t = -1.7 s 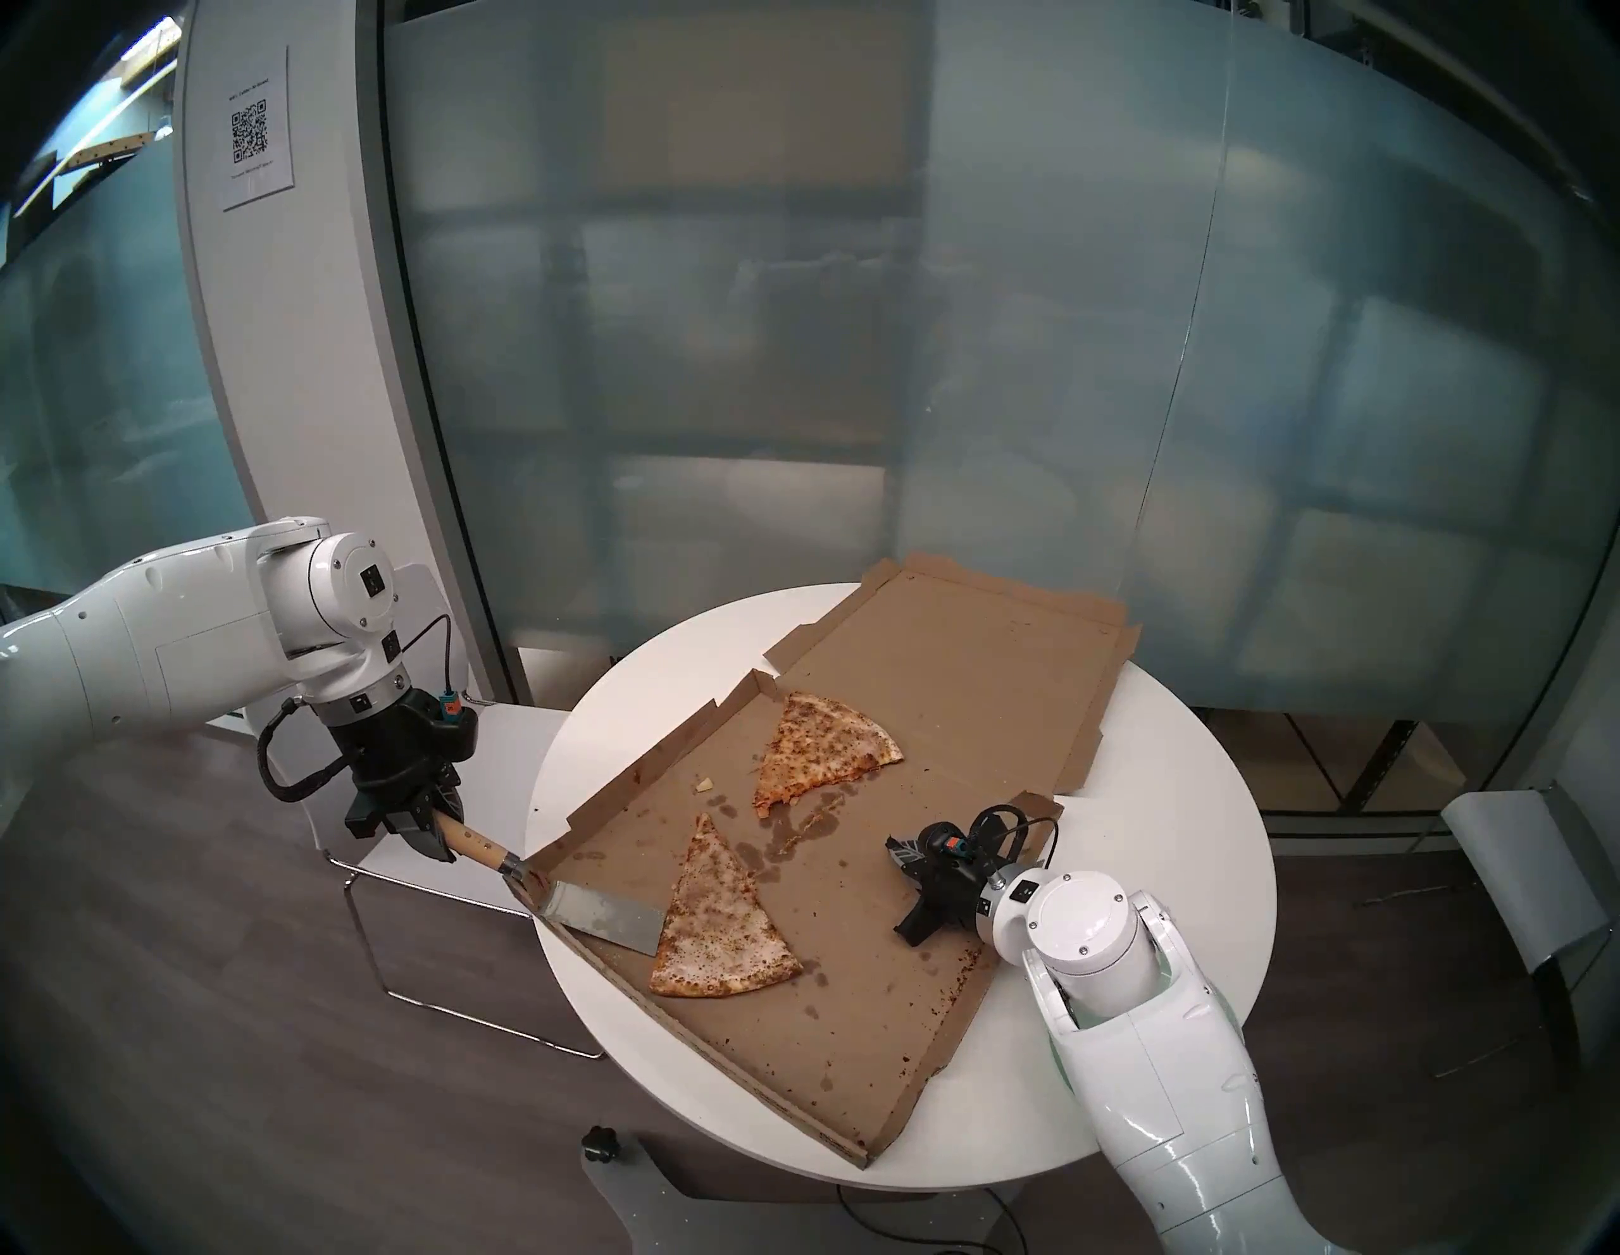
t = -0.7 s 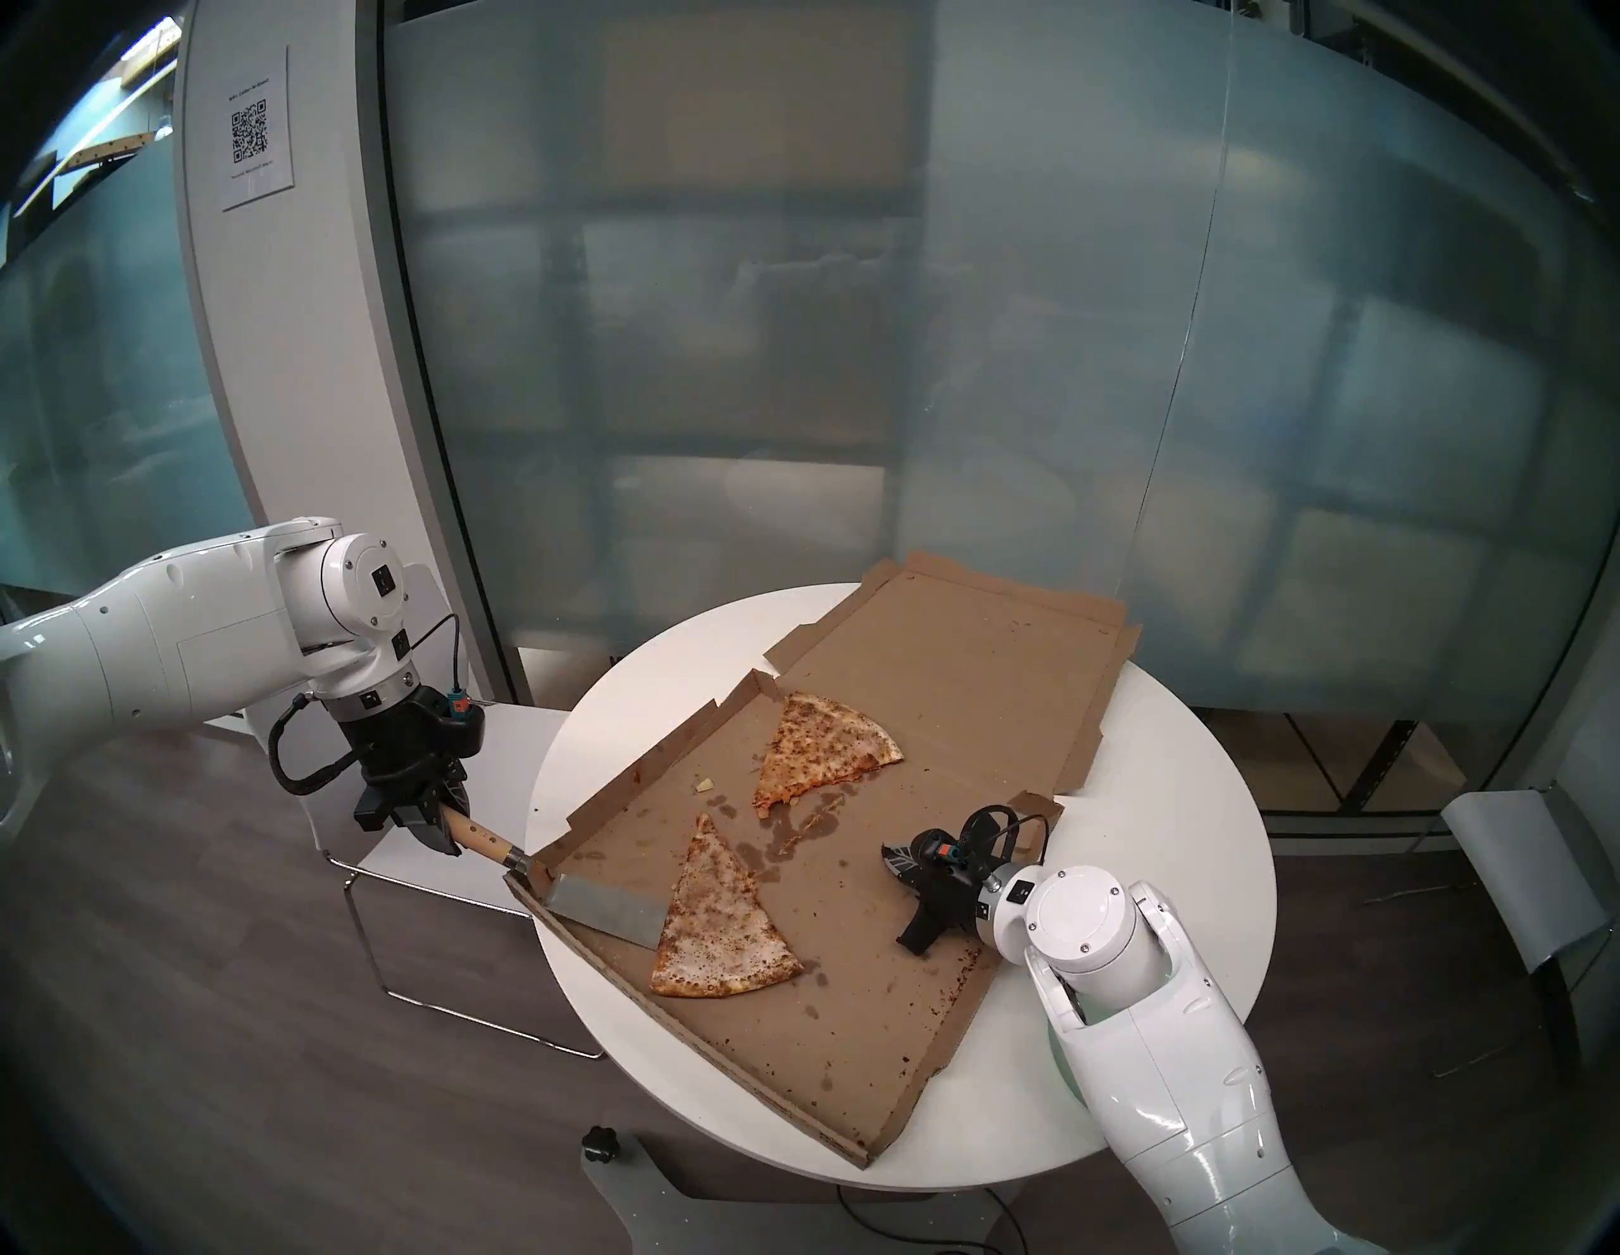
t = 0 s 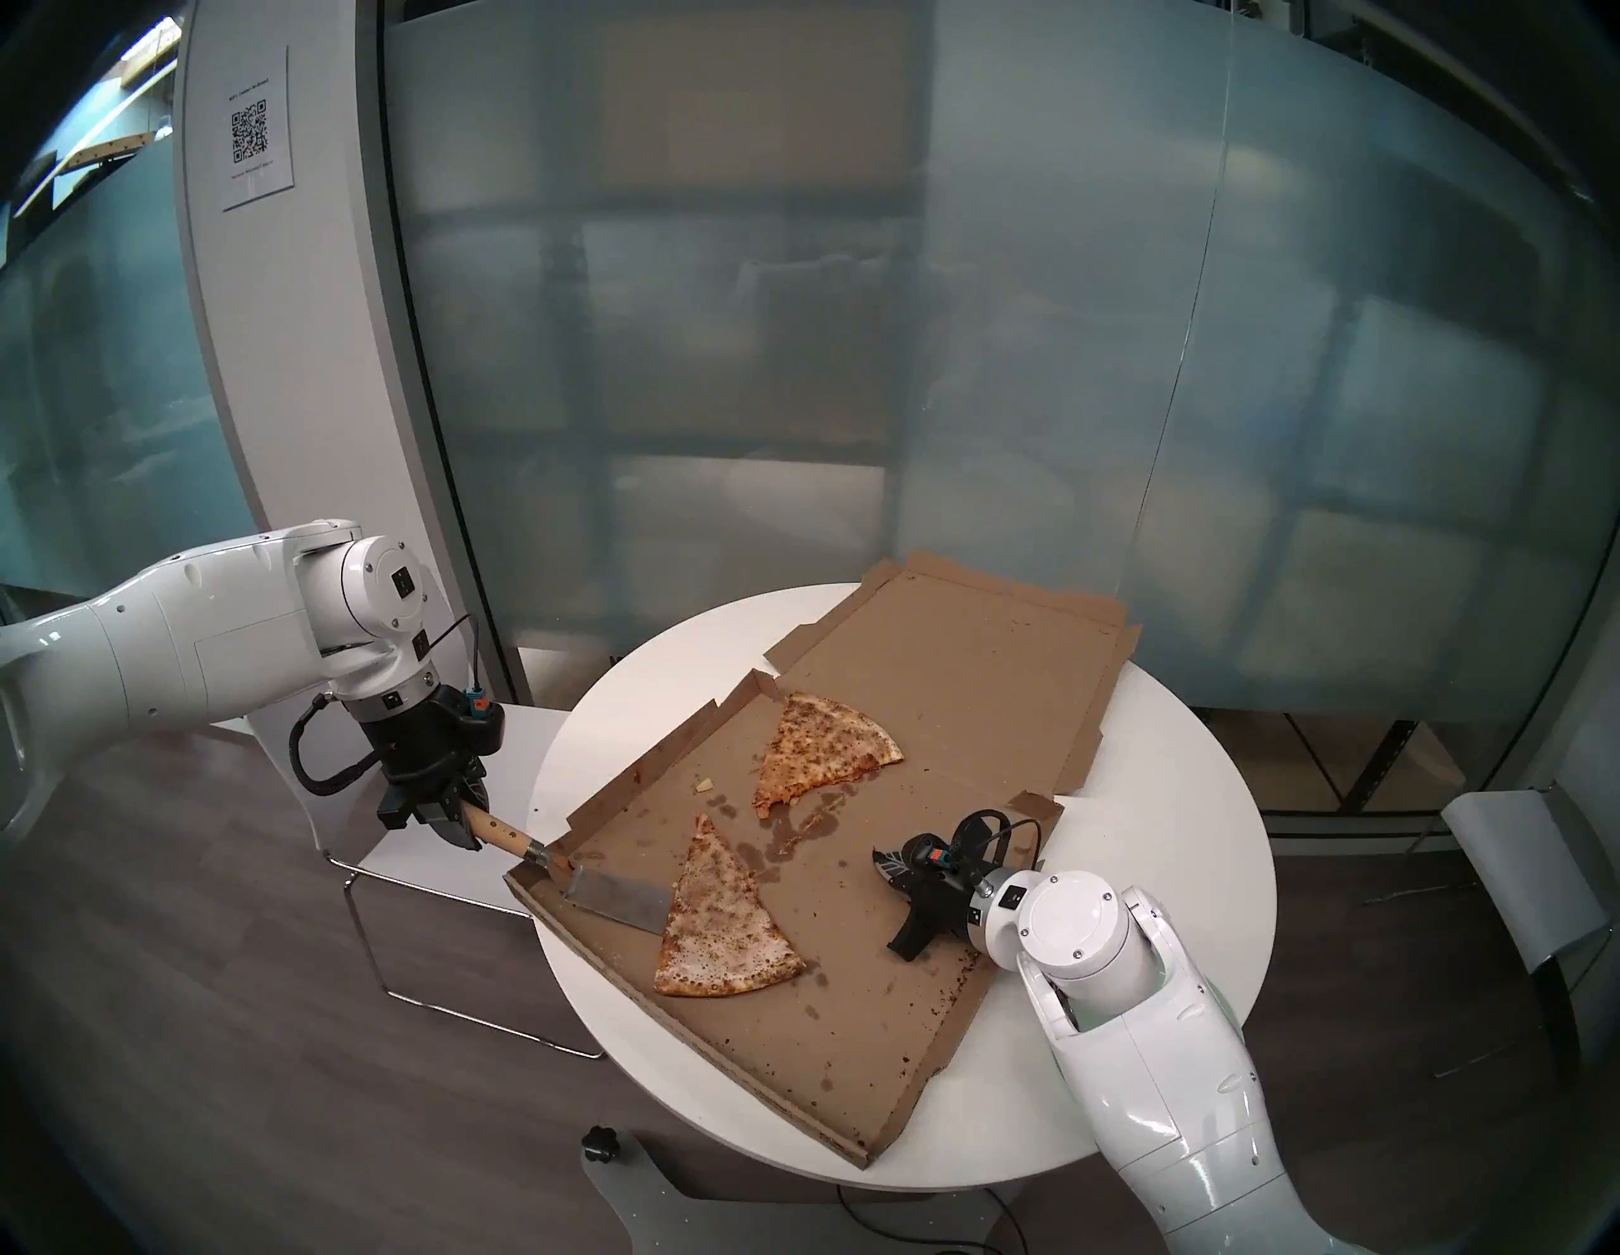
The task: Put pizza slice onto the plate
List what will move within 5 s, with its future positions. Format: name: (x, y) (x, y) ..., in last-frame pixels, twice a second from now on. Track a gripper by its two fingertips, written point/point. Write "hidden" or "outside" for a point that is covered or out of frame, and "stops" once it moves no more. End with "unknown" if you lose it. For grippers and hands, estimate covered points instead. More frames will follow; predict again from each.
large pizza slice: (724, 924) (730, 926) (735, 928) (739, 927) (743, 926) (747, 926) (752, 927) (755, 929) stops
spatula with wooden handle: (582, 883) (598, 890) (613, 896) (625, 896) (638, 896) (651, 899) (659, 907) (664, 914) stops
robot's left gripper: (486, 834)/(479, 849) (499, 843)/(492, 858) (515, 857)/(508, 872) (528, 856)/(522, 871) (540, 861)/(534, 876) (556, 869)/(550, 884) (566, 885)/(562, 900) (572, 897)/(568, 913) (576, 899)/(573, 915) (580, 905)/(578, 921) (579, 922)/(578, 938)

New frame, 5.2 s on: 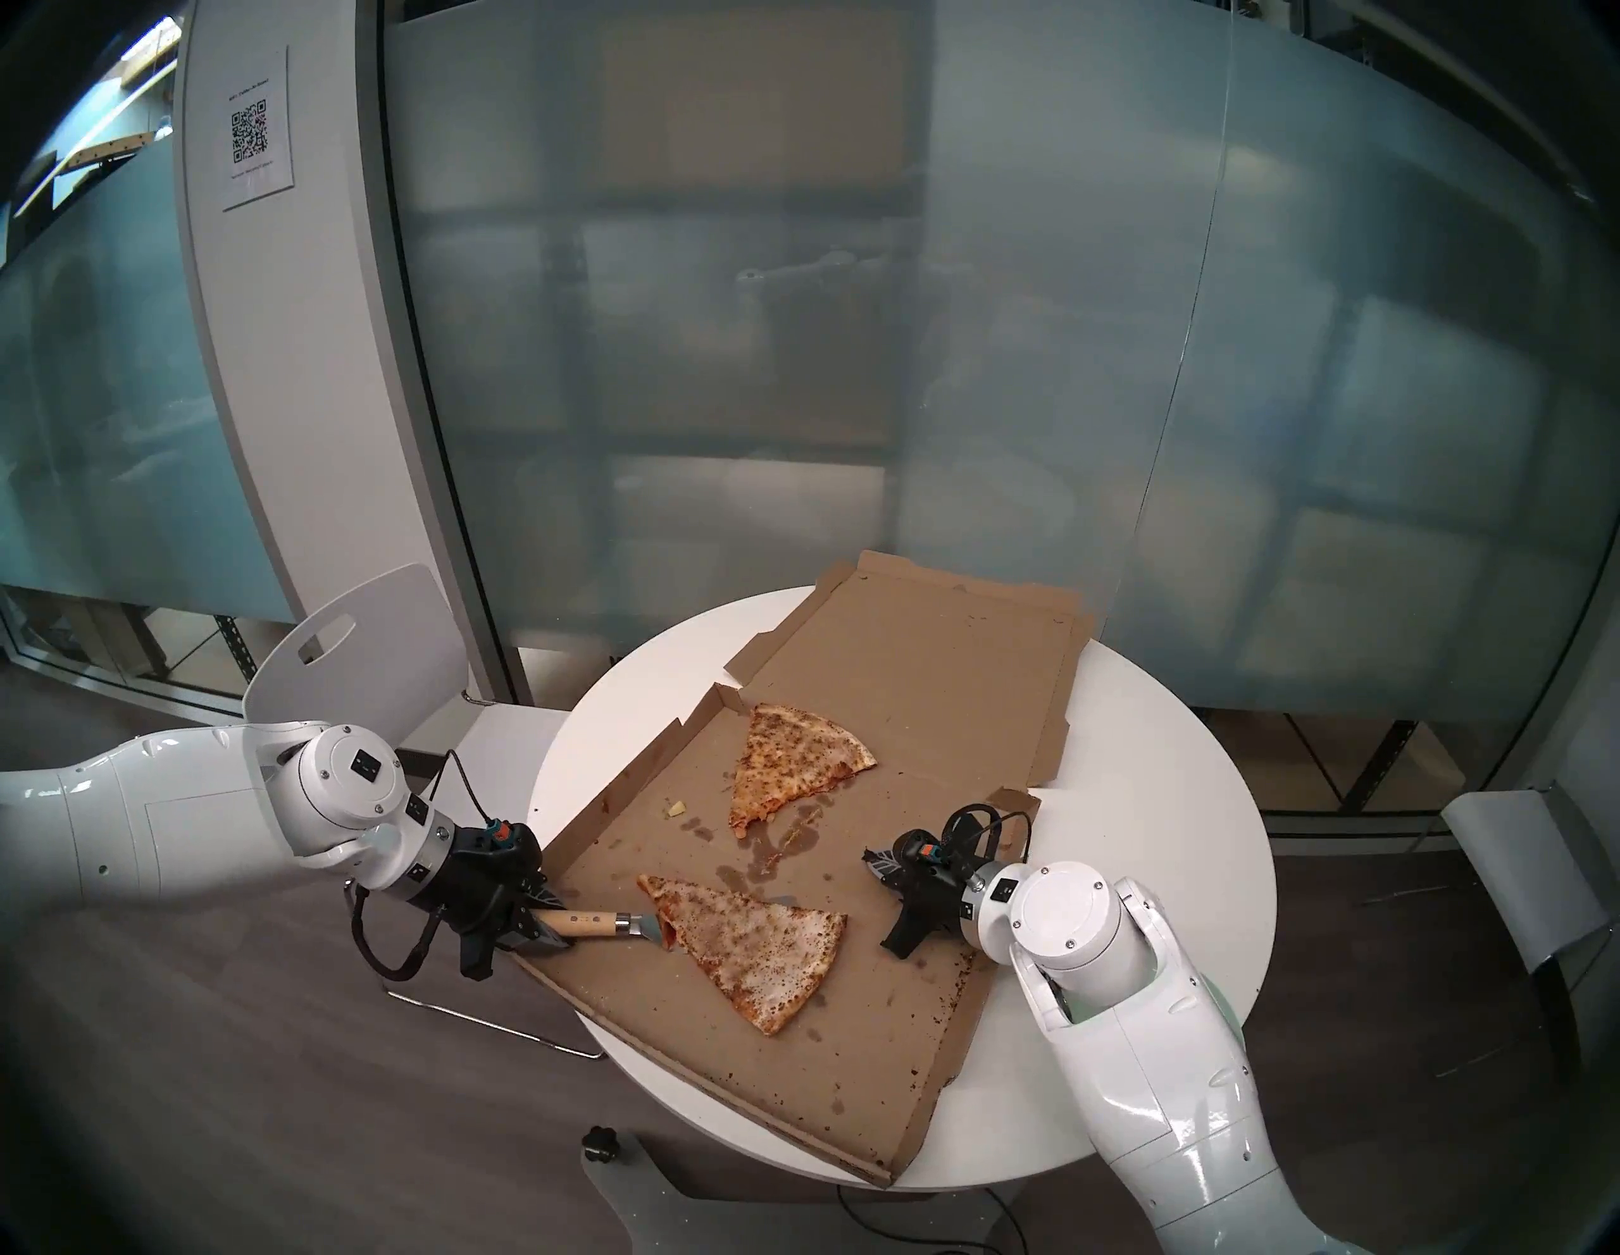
large pizza slice: (749, 949) (739, 924) (747, 908) (733, 925) (718, 939) (716, 949) (711, 964) (702, 970) (704, 978) (715, 990) (726, 999)
spatula with wooden handle: (653, 931) (645, 901) (651, 881) (638, 896) (626, 907) (627, 909) (624, 919) (618, 922) (615, 928) (618, 944) (627, 962)
robot's left gripper: (573, 926)/(573, 943) (562, 895)/(561, 911) (566, 883)/(565, 898) (561, 897)/(559, 912) (535, 896)/(533, 911) (542, 888)/(538, 903) (539, 895)/(534, 910) (528, 891)/(522, 906) (533, 889)/(524, 904) (533, 899)/(524, 915) (541, 924)/(532, 940)

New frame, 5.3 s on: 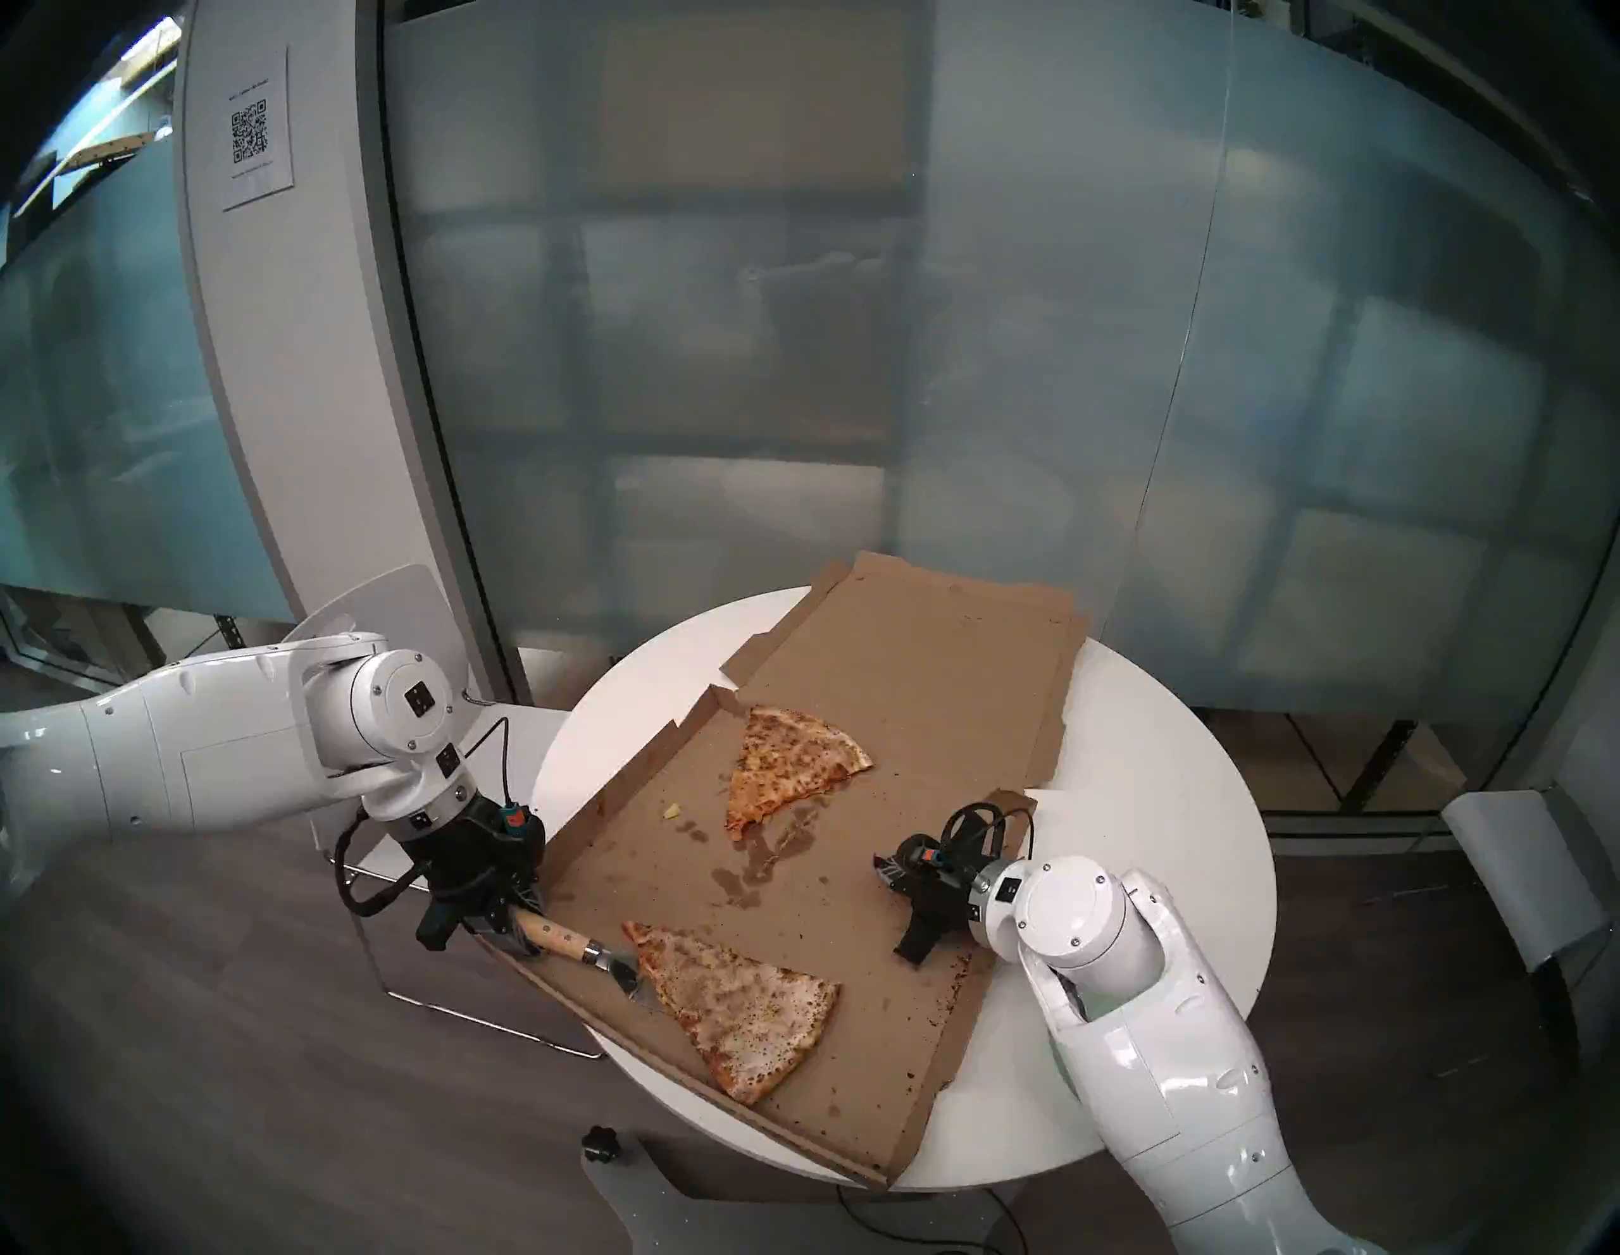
large pizza slice: (734, 1007) (745, 1010) (761, 1008) (769, 987) (769, 976) (782, 962) (801, 957) (845, 952) (896, 955) (942, 965) (986, 967)
spatula with wooden handle: (633, 977) (643, 977) (655, 973) (662, 957) (659, 948) (666, 938) (677, 932) (718, 921) (769, 918) (816, 920) (864, 925)
robot's left gripper: (544, 937)/(535, 954) (556, 937)/(548, 953) (565, 940)/(558, 957) (568, 932)/(562, 949) (568, 926)/(562, 944) (576, 918)/(571, 935) (582, 914)/(576, 932) (630, 896)/(624, 914) (683, 895)/(677, 913) (724, 896)/(718, 914) (767, 890)/(761, 908)
robot's right gripper: (878, 860)/(877, 862) (875, 861)/(874, 863) (875, 860)/(874, 862) (881, 848)/(880, 850) (898, 808)/(896, 810) (928, 774)/(926, 776) (978, 754)/(976, 756) (1057, 740)/(1055, 742) (1142, 751)/(1140, 752) (1171, 771)/(1168, 772) (1224, 798)/(1221, 799)

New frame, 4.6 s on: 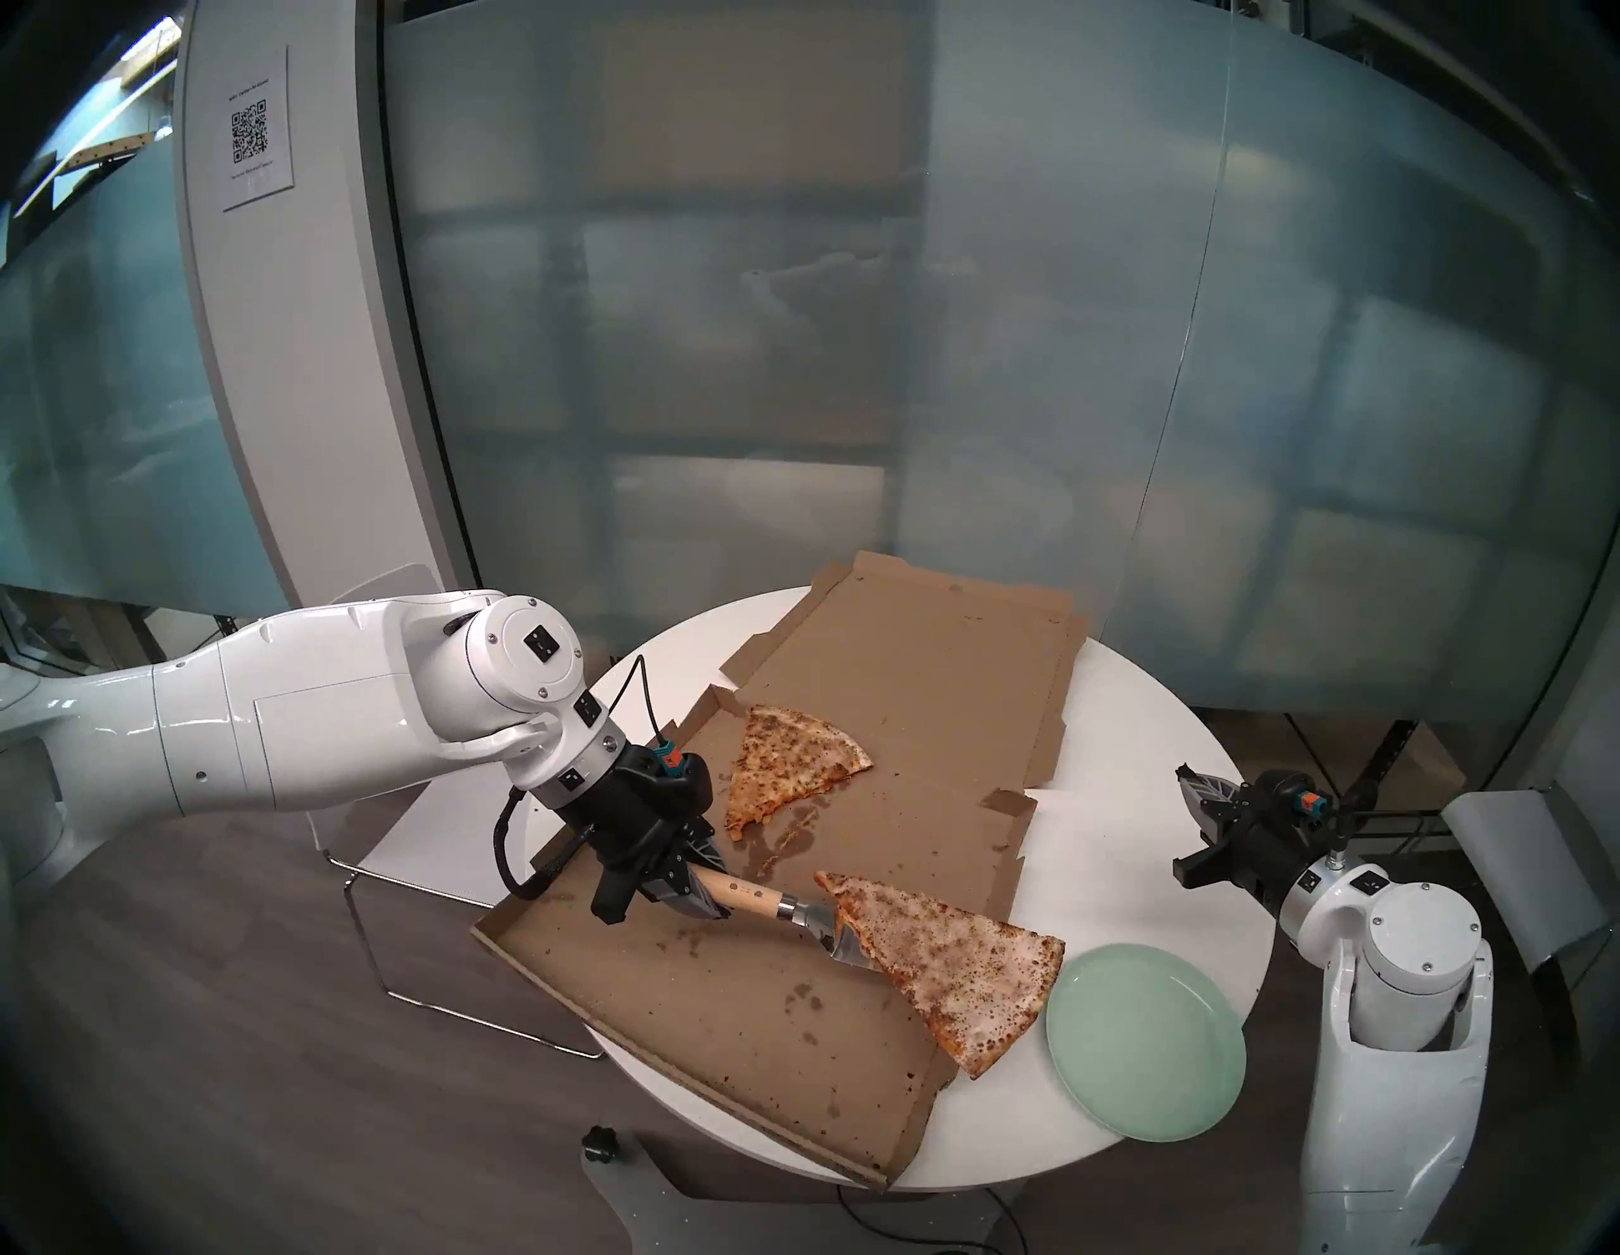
large pizza slice: (952, 967) (995, 967) (1047, 978) (1098, 990) (1131, 1014) (1149, 1038) (1146, 1042) (1138, 1041) (1130, 1040) (1126, 1028) (1123, 1014)
spatula with wooden handle: (825, 921) (873, 926) (927, 933) (981, 940) (1021, 959) (1048, 978) (1051, 980) (1048, 977) (1046, 975) (1045, 964) (1044, 951)
robot's left gripper: (734, 895)/(728, 913) (777, 889)/(771, 906) (832, 886)/(826, 903) (890, 893)/(884, 909) (929, 912)/(923, 929) (955, 929)/(948, 945) (964, 931)/(958, 947) (967, 922)/(960, 938) (958, 917)/(950, 933) (953, 903)/(946, 919) (952, 890)/(944, 905)
robot's right gripper: (1182, 775)/(1179, 776) (1236, 802)/(1233, 803) (1284, 818)/(1281, 818) (1309, 830)/(1306, 830) (1328, 833)/(1325, 834) (1351, 843)/(1348, 844) (1363, 851)/(1360, 852) (1370, 854)/(1368, 855) stops

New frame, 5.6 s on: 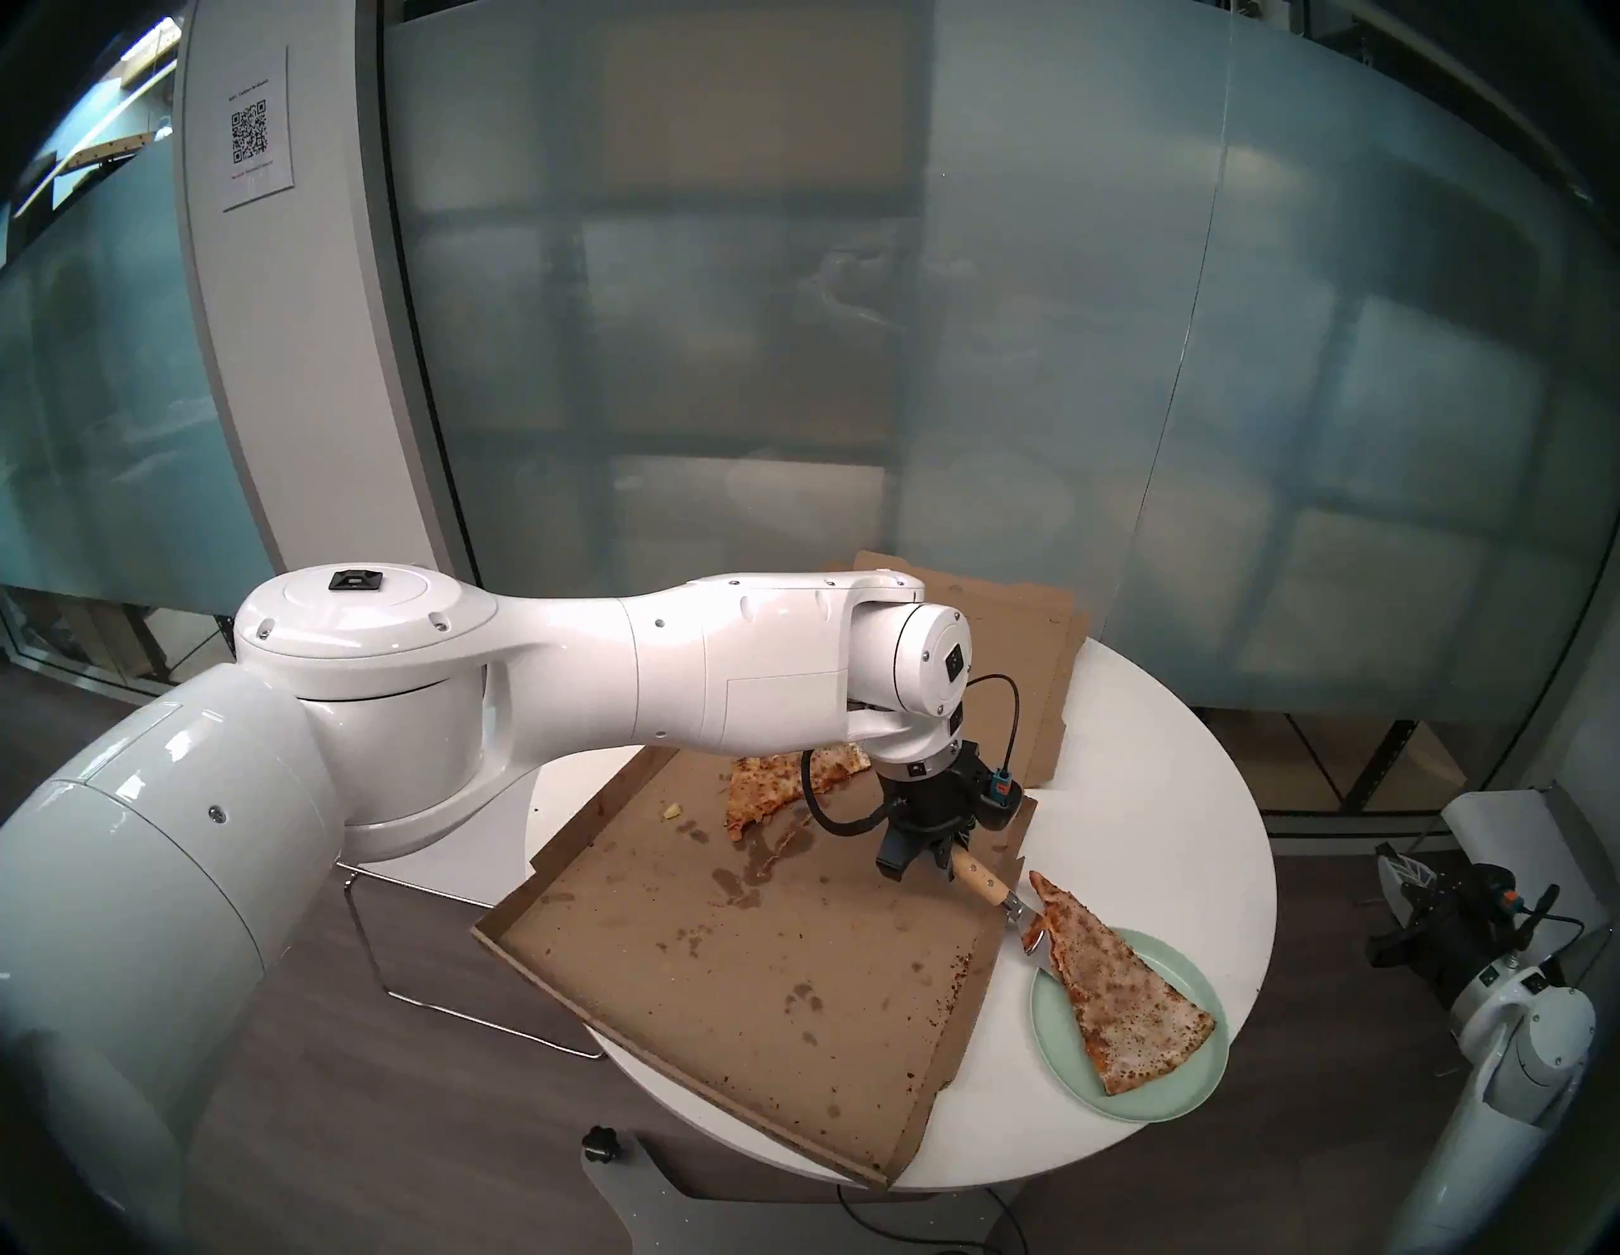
spatula with wooden handle: (1043, 936) (1042, 932) (1041, 927) (1040, 916) (1040, 909) (1037, 907) (1036, 909) (1043, 908) (1056, 886) (1043, 875) (1038, 855)
robot's left gripper: (957, 864)/(948, 878) (969, 867)/(960, 882) (965, 850)/(954, 865) (963, 834)/(952, 849) (967, 824)/(955, 839) (971, 821)/(958, 835) (962, 824)/(949, 836) (975, 816)/(962, 828) (980, 790)/(968, 804) (962, 781)/(950, 795) (961, 758)/(949, 772)
robot's right gripper: (1381, 856)/(1379, 856) (1386, 860)/(1383, 861) (1385, 864)/(1382, 865) (1383, 866)/(1381, 866) (1375, 864)/(1373, 865) (1373, 862)/(1370, 863) (1368, 861)/(1365, 862) (1363, 862)/(1360, 863) (1342, 857)/(1339, 857) (1324, 843)/(1321, 844) (1323, 839)/(1320, 840)

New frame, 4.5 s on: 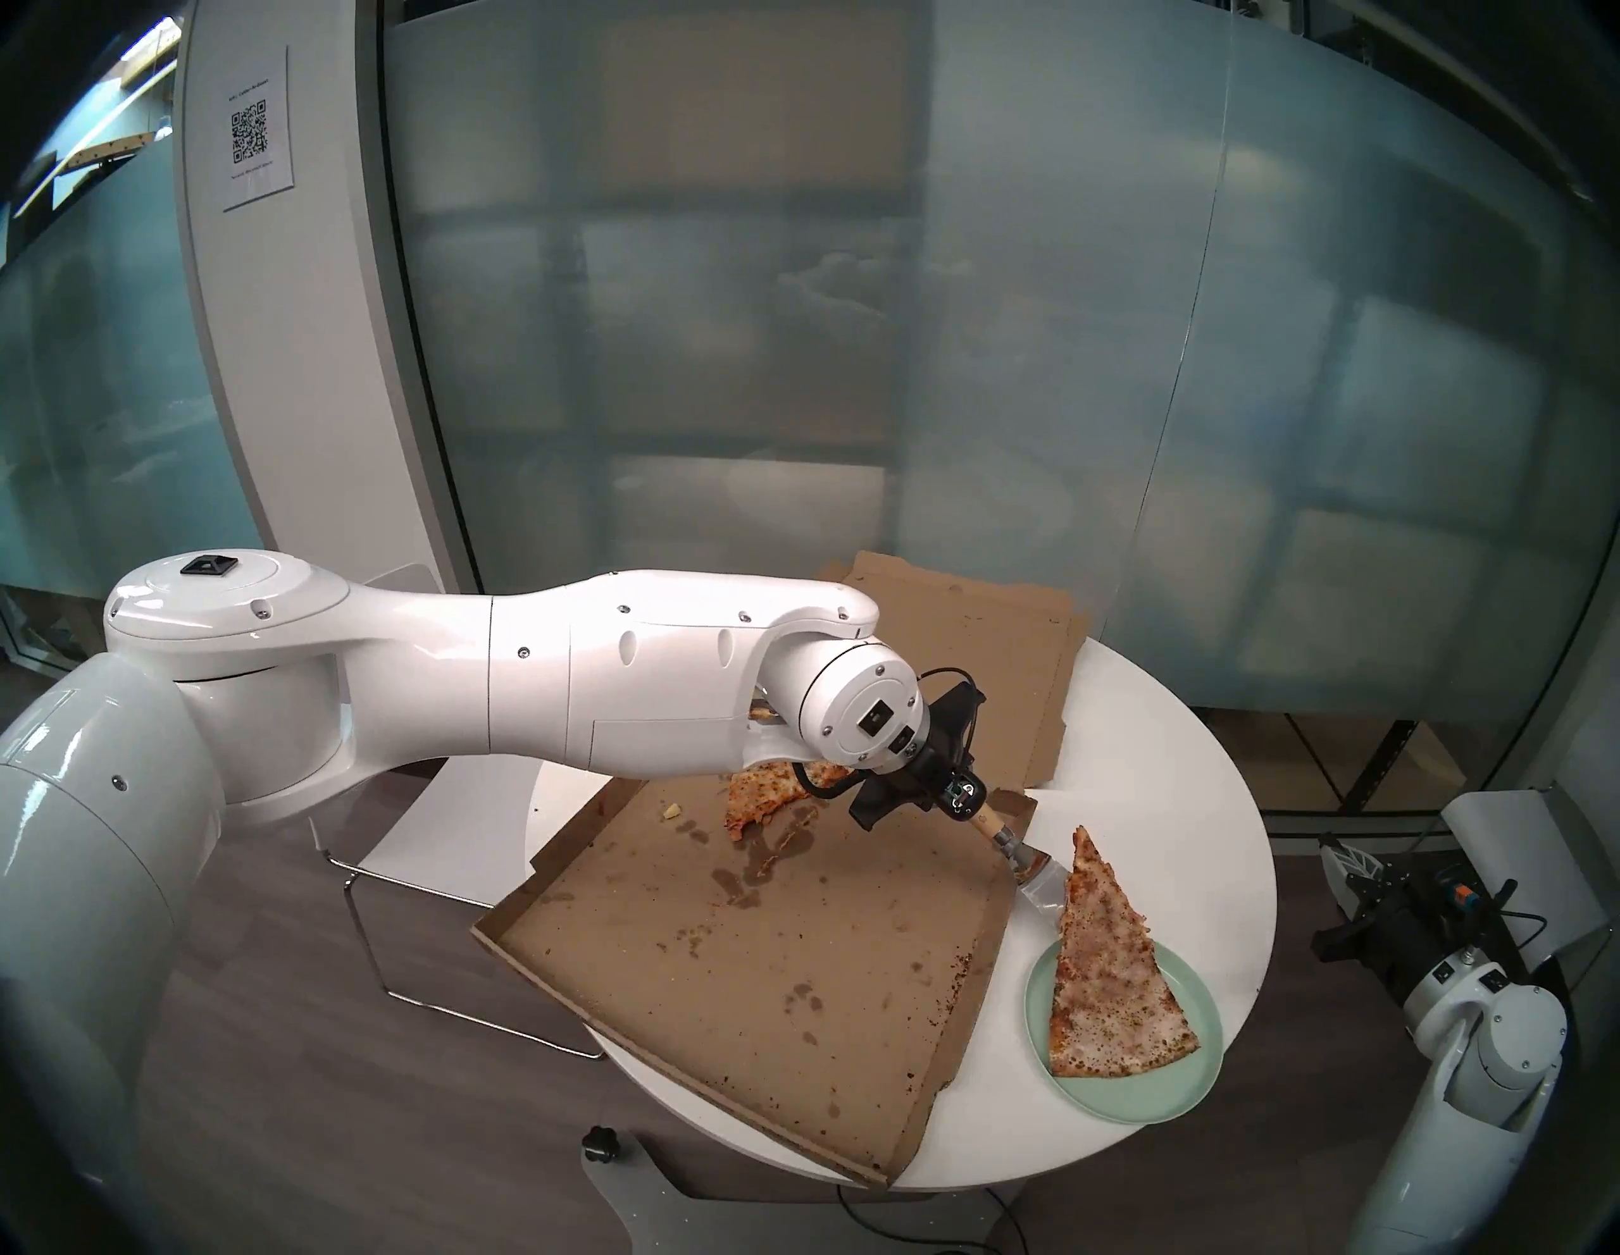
large pizza slice: (1111, 974) (1111, 974) (1124, 994) (1116, 1012) stops
spatula with wooden handle: (1043, 875) (1038, 855) (1078, 830) (1096, 807) (1101, 796) (1068, 778) (980, 760) (899, 767) (845, 789) (795, 810) (780, 840)
robot's left gripper: (962, 781)/(950, 795) (961, 758)/(949, 772) (984, 725)/(972, 739) (992, 700)/(981, 715) (984, 702)/(975, 720) (929, 711)/(921, 730) (837, 706)/(833, 725) (758, 745)/(756, 764) (710, 782)/(709, 801) (669, 814)/(669, 834) (657, 846)/(658, 865)
robot's right gripper: (1324, 843)/(1321, 844) (1323, 839)/(1320, 840) (1319, 835)/(1317, 836) (1317, 834)/(1314, 835) (1306, 830)/(1304, 831) (1297, 824)/(1295, 824) (1291, 815)/(1288, 816) (1276, 808)/(1273, 809) stops

